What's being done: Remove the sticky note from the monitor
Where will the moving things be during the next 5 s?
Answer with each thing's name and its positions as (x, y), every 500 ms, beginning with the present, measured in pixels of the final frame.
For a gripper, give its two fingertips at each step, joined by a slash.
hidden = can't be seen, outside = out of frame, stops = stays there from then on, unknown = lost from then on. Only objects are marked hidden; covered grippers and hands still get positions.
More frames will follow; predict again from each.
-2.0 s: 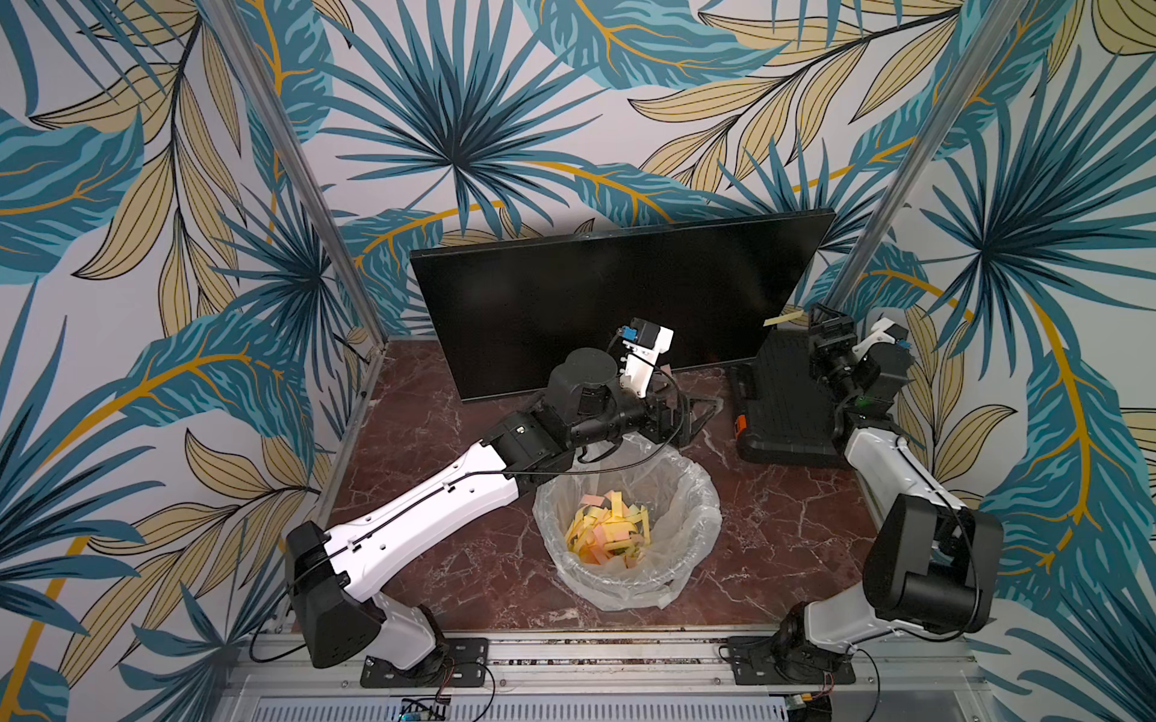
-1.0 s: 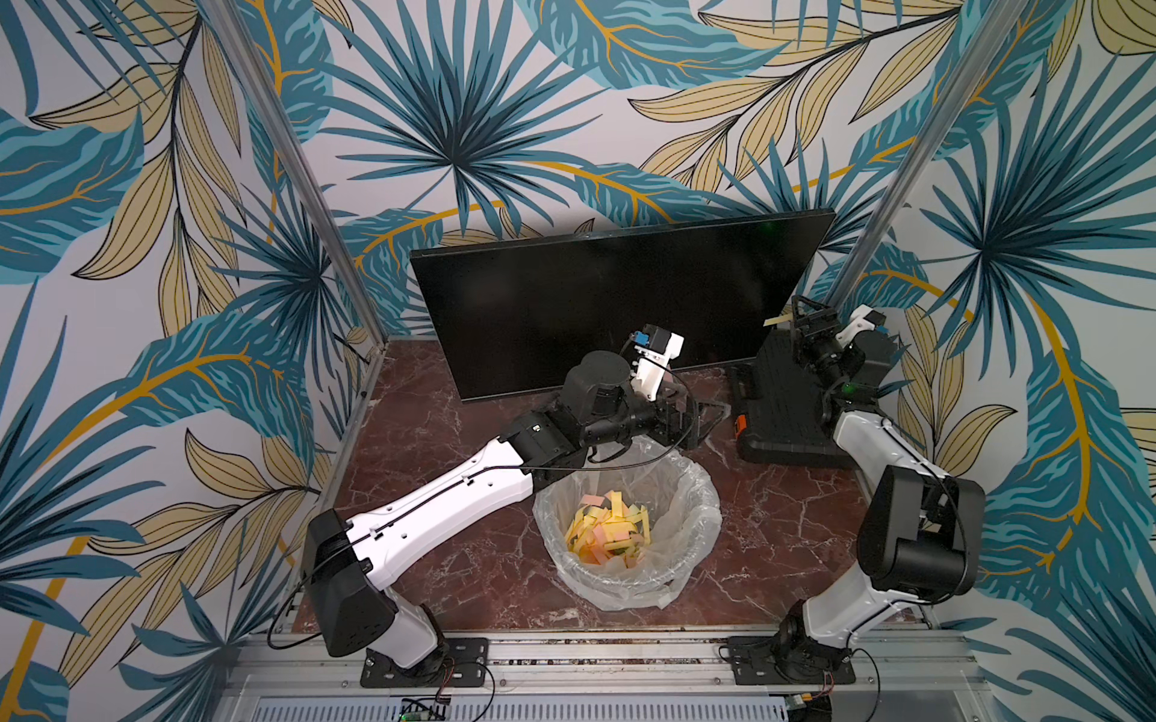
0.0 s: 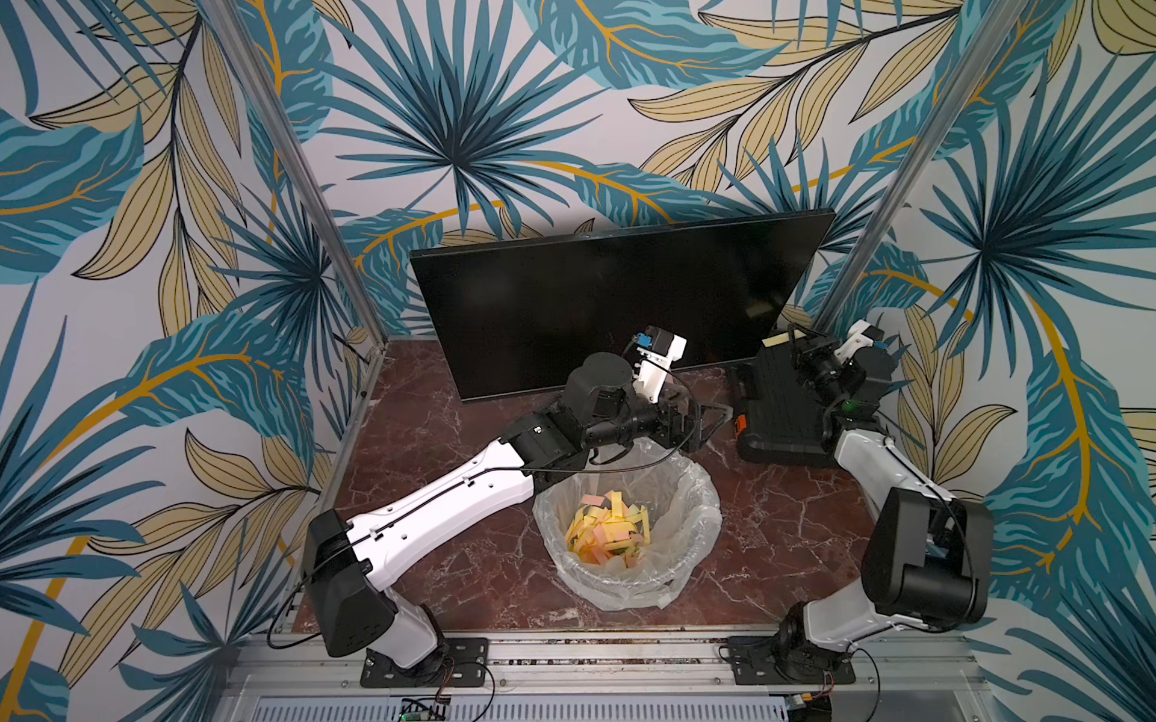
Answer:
yellow sticky note: (778, 338) (775, 386) (719, 415) (651, 468) (632, 498) (625, 522) (623, 527) (623, 527) (616, 527) (576, 525) (522, 533)
bin with clear plastic liner: (627, 518) (627, 518) (627, 518) (627, 518) (627, 518) (627, 518) (627, 518) (627, 518) (618, 516) (573, 516) (510, 524)
robot's left gripper: (689, 393)/(731, 413) (662, 387)/(709, 409) (570, 395)/(623, 409) (525, 397)/(579, 404) (523, 412)/(577, 425) (526, 427)/(578, 446) (531, 425)/(583, 445) (534, 418)/(586, 439) stops
robot's right gripper: (791, 325)/(791, 326) (788, 369)/(788, 370) (725, 389)/(726, 389) (639, 445)/(640, 445) (605, 465)/(631, 457) (672, 464)/(717, 453) (725, 500)/(777, 503) (709, 525)/(760, 536) (669, 523)/(711, 532) (625, 511)/(663, 517) (551, 501)/(589, 503)

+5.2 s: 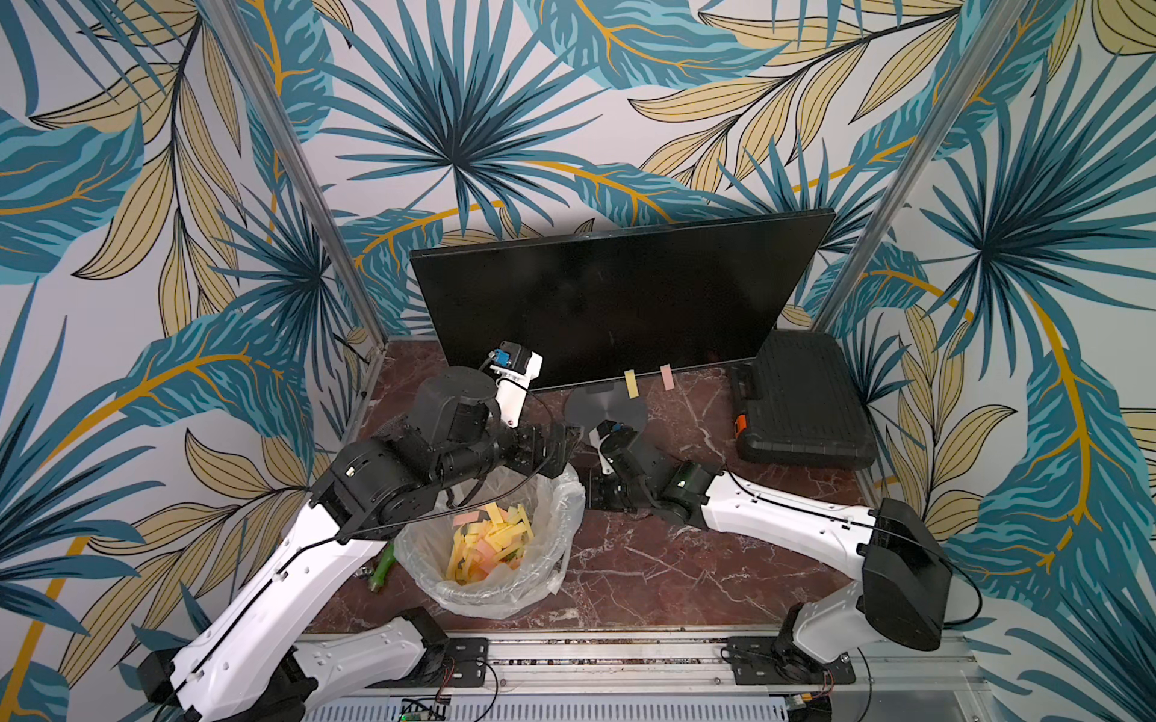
pink sticky note: (667, 377) (667, 377) (667, 377) (667, 377) (667, 377) (667, 377) (667, 377) (667, 379) (673, 391) (627, 398) (550, 458)
robot's left gripper: (529, 413)/(582, 431) (564, 409)/(613, 428) (624, 423)/(671, 449) (628, 419)/(675, 445) (630, 421)/(677, 447) (631, 420)/(679, 445) (631, 420)/(678, 446) (631, 420)/(679, 446) (593, 426)/(642, 449) (476, 432)/(533, 438) (430, 420)/(490, 410)
robot's right gripper: (556, 489)/(593, 492) (660, 424)/(686, 443) (682, 401)/(689, 419) (674, 398)/(678, 412) (671, 382)/(674, 393) (667, 375)/(670, 385) (666, 379)/(669, 386) (667, 389)/(667, 389) (674, 405)/(674, 406) (633, 416)/(633, 416) (552, 475)/(552, 475)

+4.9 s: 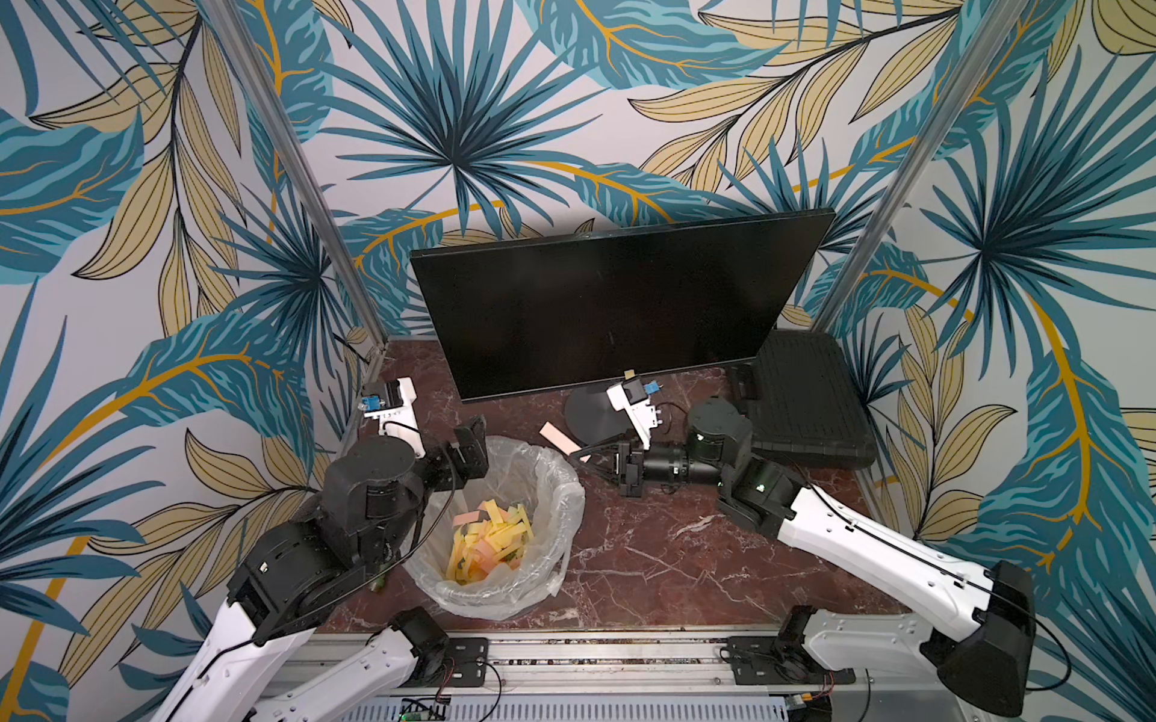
pink sticky note: (560, 439) (509, 532) stops
yellow sticky note: (630, 383) (630, 383) (630, 383) (630, 383) (630, 383) (630, 383) (630, 383) (636, 390) (636, 395) (580, 424) (508, 480)
robot's left gripper: (426, 427)/(487, 419) (447, 404)/(502, 393) (472, 399)/(522, 396) (541, 401)/(582, 416) (597, 420)/(639, 446) (603, 422)/(644, 448) (602, 421)/(644, 447) (592, 420)/(635, 445) (533, 411)/(585, 424) (456, 394)/(513, 387) (408, 381)/(465, 364)
robot's right gripper: (571, 458)/(572, 457) (518, 518)/(532, 495) (550, 471)/(574, 441) (623, 423)/(645, 423) (632, 405)/(645, 415) (626, 384)/(634, 393) (629, 389)/(631, 392) (636, 403)/(636, 404) (637, 410)/(637, 410) (584, 440)/(585, 439) (519, 493)/(520, 492)

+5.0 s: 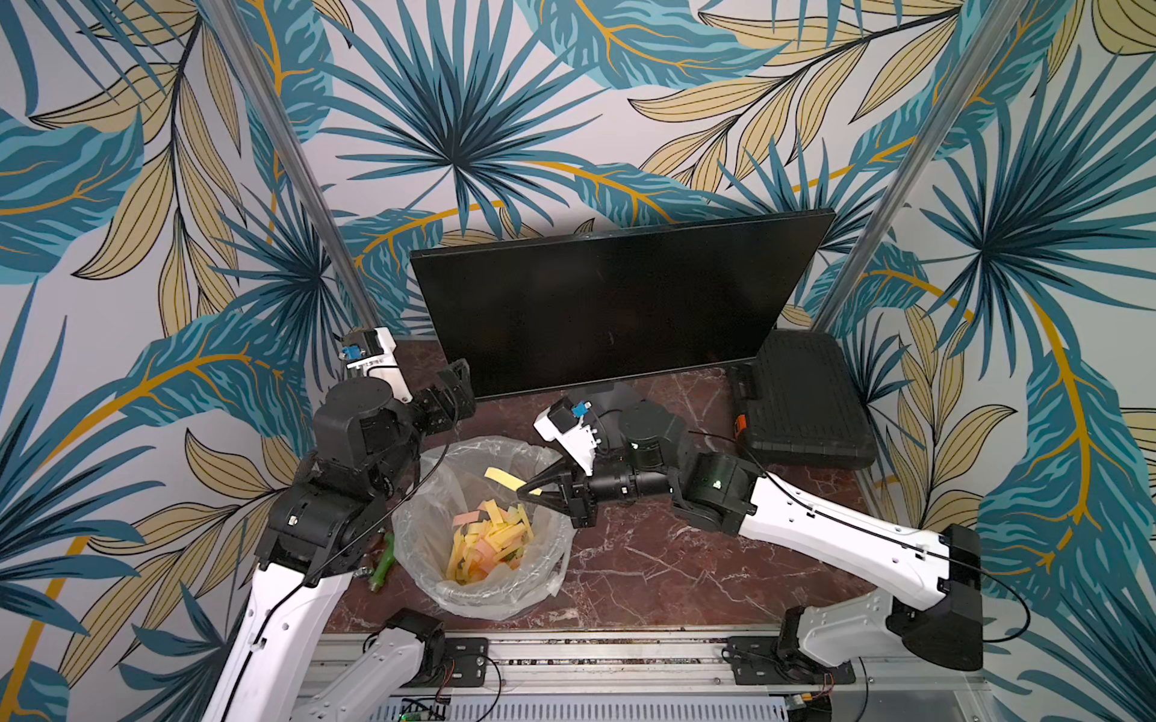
yellow sticky note: (508, 480) (498, 502) (493, 513) (493, 513) (493, 513) (496, 518) (508, 530) stops
robot's left gripper: (408, 381)/(465, 364) (363, 377)/(416, 349) (346, 386)/(394, 353) (344, 416)/(392, 386) (364, 426)/(413, 407) (405, 403)/(456, 404) (405, 369)/(459, 372) (404, 358)/(459, 363) (393, 378)/(448, 376) (332, 393)/(388, 376) (376, 444)/(424, 429)
robot's right gripper: (519, 493)/(520, 492) (502, 528)/(514, 503) (515, 493)/(543, 448) (713, 381)/(758, 380) (806, 390)/(846, 423) (801, 420)/(843, 449) (780, 428)/(822, 450) (759, 421)/(801, 436) stops

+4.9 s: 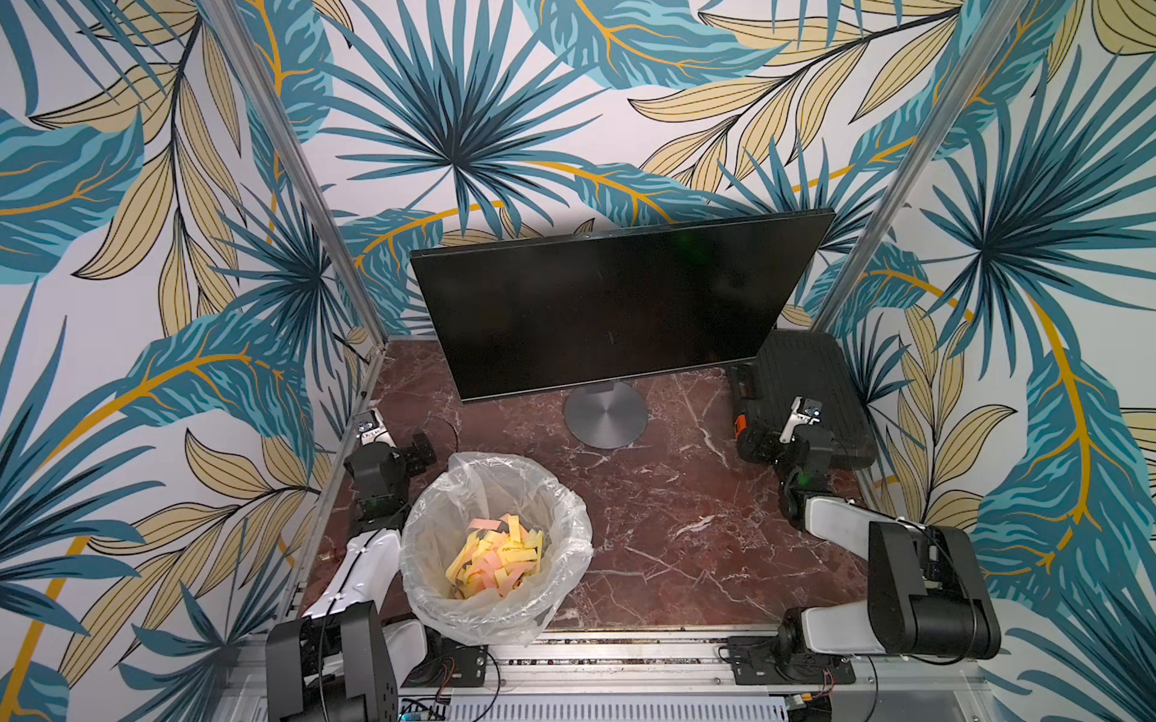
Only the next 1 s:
robot's left gripper: (370, 445)/(418, 429) (422, 431)/(468, 428) (436, 433)/(481, 435)

